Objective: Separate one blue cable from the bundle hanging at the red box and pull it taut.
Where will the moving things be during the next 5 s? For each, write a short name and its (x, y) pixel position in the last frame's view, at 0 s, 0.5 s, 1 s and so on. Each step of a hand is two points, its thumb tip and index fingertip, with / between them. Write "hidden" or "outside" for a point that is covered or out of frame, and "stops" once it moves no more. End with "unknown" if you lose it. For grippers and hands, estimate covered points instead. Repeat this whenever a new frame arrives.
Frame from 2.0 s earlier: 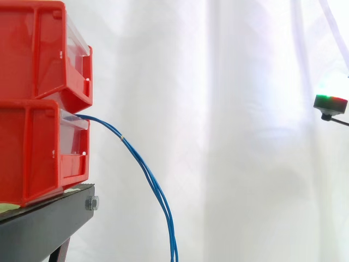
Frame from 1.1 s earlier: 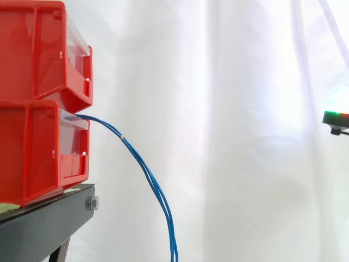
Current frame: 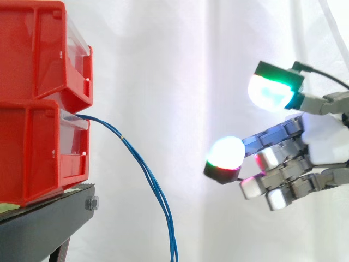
blue cable bundle: (148, 171) (148, 171) (148, 171) (148, 171) (151, 172) (156, 170) (169, 165) (187, 149) (198, 127) (207, 109) (205, 113)
five-fingered robot hand: (262, 99)/(222, 147) (218, 132)/(177, 175) (179, 169)/(138, 208) (173, 153)/(125, 192) (170, 137)/(113, 182) (170, 133)/(113, 177) (174, 129)/(128, 168) (181, 113)/(148, 146) (186, 101)/(161, 122) (190, 89)/(172, 102) (190, 88)/(169, 107)

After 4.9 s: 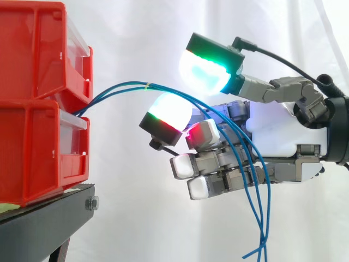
blue cable bundle: (207, 108) (197, 134) (195, 138) (194, 140) (195, 139) (197, 137) (198, 136) stops
five-fingered robot hand: (191, 81)/(171, 102) (184, 117)/(162, 127) (182, 111)/(158, 128) (181, 107)/(155, 128) (179, 108)/(157, 126) (178, 109)/(159, 124) (179, 109)/(162, 123) (180, 112)/(163, 123) (183, 110)/(163, 122) (179, 93)/(163, 122) (178, 101)/(161, 122)

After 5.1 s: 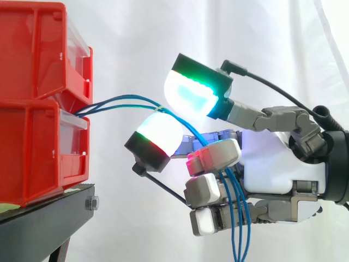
blue cable bundle: (196, 134) (198, 134) (197, 132) (198, 132) (200, 131) (201, 129) (205, 125) (210, 121) (206, 122) (203, 129) (201, 127)
five-fingered robot hand: (178, 103)/(161, 122) (177, 110)/(163, 122) (179, 102)/(161, 119) (176, 105)/(163, 120) (178, 106)/(165, 119) (177, 102)/(166, 117) (176, 96)/(170, 113) (180, 93)/(176, 109) (180, 92)/(174, 110) (175, 101)/(174, 116) (180, 93)/(168, 115)

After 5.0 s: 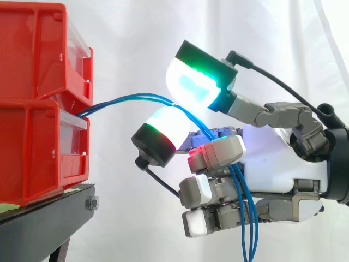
blue cable bundle: (201, 127) (201, 132) (198, 134) (196, 136) (193, 138) (190, 139) (188, 142) (187, 142) (190, 140) (195, 142) (197, 143)
five-fingered robot hand: (180, 93)/(168, 115) (174, 105)/(168, 118) (176, 109)/(168, 126) (177, 115)/(169, 131) (177, 120)/(171, 134) (177, 126)/(172, 138) (181, 134)/(172, 140) (180, 131)/(171, 144) (181, 112)/(165, 140) (179, 114)/(162, 134) (177, 121)/(164, 132)

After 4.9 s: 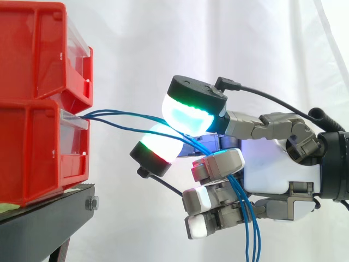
blue cable bundle: (196, 144) (202, 140) (186, 148) (193, 142) (190, 144) (181, 152) (184, 149) (191, 145) (194, 142) (192, 140) (190, 140)
five-fingered robot hand: (177, 123)/(162, 133) (177, 115)/(169, 128) (173, 128)/(153, 135) (176, 120)/(161, 128) (180, 128)/(164, 130) (184, 146)/(165, 139) (181, 128)/(164, 137) (180, 118)/(159, 137) (178, 120)/(156, 132) (180, 124)/(161, 128) (186, 129)/(167, 128)

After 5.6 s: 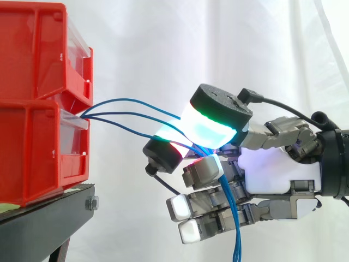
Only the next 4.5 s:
blue cable bundle: (188, 139) (197, 127) (204, 116) (204, 113) (211, 107) (212, 105) stops
five-fingered robot hand: (194, 134)/(174, 128) (191, 115)/(177, 117) (190, 100)/(179, 106) (194, 95)/(181, 100) (200, 78)/(187, 91) (194, 73)/(187, 88) (195, 73)/(186, 88) (194, 74)/(186, 89) (193, 76)/(186, 90) (193, 77)/(187, 91)

